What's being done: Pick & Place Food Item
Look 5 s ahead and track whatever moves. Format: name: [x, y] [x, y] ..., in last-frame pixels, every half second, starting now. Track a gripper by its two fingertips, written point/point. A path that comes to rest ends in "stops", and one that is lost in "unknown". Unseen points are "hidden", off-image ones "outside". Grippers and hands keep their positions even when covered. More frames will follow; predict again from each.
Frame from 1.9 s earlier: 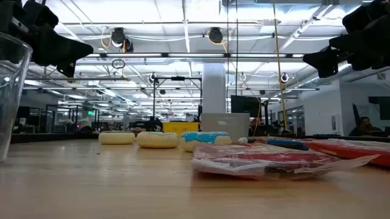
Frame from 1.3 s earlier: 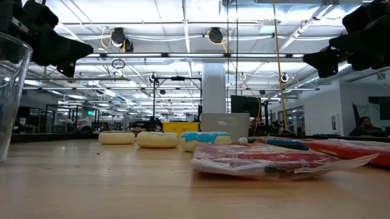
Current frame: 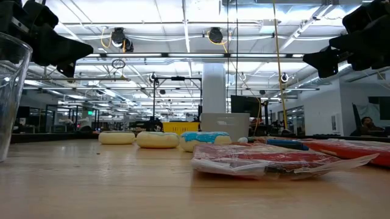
robot's right gripper: [331, 36]/[305, 53] [331, 36]/[305, 53] [331, 36]/[305, 53] [331, 36]/[305, 53] [331, 36]/[305, 53] [331, 36]/[305, 53] [331, 36]/[305, 53] [331, 36]/[305, 53] [331, 36]/[305, 53] [330, 35]/[305, 52] outside/[303, 10]

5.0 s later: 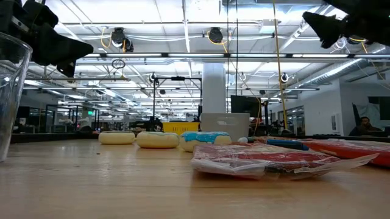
red popcorn packet: [280, 141] [280, 141] [280, 141] [280, 141] [280, 141] [280, 141] [282, 141] [279, 130] [276, 118] [256, 69] [251, 47]
robot's right gripper: outside/[303, 10] [297, 21]/[306, 34] [279, 47]/[289, 62] [258, 76]/[269, 83] [273, 113]/[286, 113] [272, 140]/[281, 137] [274, 142]/[280, 140] [273, 134]/[274, 133] [264, 93]/[264, 93] [257, 38]/[257, 38] [257, 17]/[257, 17]

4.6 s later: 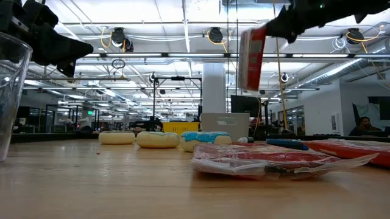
red popcorn packet: [252, 59] [250, 44] [249, 30] [241, 19] [235, 20] [230, 23] [217, 22] [188, 21] [189, 26] [191, 30] [185, 32]
robot's left gripper: [93, 49]/[91, 48] [93, 49]/[91, 48] [93, 49]/[91, 48] [93, 49]/[91, 48] [93, 40]/[92, 38] [103, 46]/[102, 44] [119, 36]/[110, 22] outside outside outside outside
robot's right gripper: [257, 27]/[257, 27] [257, 19]/[257, 19] outside outside outside outside outside outside outside outside outside

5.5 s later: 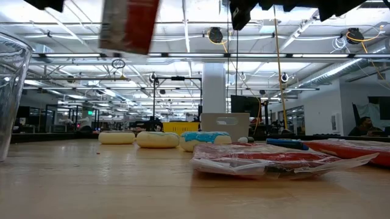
red popcorn packet: [132, 7] [7, 0] hidden hidden hidden [0, 12] hidden hidden hidden hidden hidden
robot's left gripper: outside outside outside outside outside outside outside outside outside [78, 1]/outside [80, 3]/outside

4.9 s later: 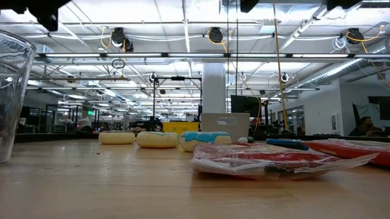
red popcorn packet: [355, 152] [355, 152] [355, 152] [355, 152] [355, 153] [355, 154] [355, 153] [317, 121] [254, 70] [219, 32] [207, 16]
robot's left gripper: outside [86, 29]/[78, 18] [101, 39]/[96, 30] [102, 40]/[98, 32] [102, 41]/[98, 33] [104, 46]/[99, 38] [104, 49]/[100, 42] [104, 49]/[100, 42] [108, 39]/[105, 31] [120, 34]/[117, 25] [137, 32]/[136, 22]
robot's right gripper: outside outside outside outside [326, 83]/[313, 88] [350, 148]/[337, 143] [348, 148]/[343, 146] [324, 126]/[324, 126] [255, 37]/[255, 37] outside outside

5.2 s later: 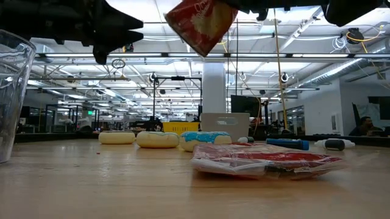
red popcorn packet: [204, 12] [211, 16] [213, 39] [204, 68] [205, 74] [206, 74] [206, 73] [205, 74] [206, 74] [184, 57] [158, 35]
robot's left gripper: [144, 34]/[143, 23] [158, 23]/[157, 4] [182, 15]/outside [193, 25]/[196, 7] [198, 48]/[202, 36] [194, 48]/[198, 33] [197, 41]/[199, 23] [196, 50]/[198, 35] [198, 48]/[199, 38] [196, 40]/[196, 40] [158, 9]/[158, 9]
robot's right gripper: outside outside [203, 18]/[203, 18] [204, 35]/[204, 35] [205, 38]/[205, 38] [204, 37]/[204, 37] [204, 38]/[204, 38] [204, 37]/[204, 37] [204, 37]/[204, 37] [203, 33]/[203, 33] outside

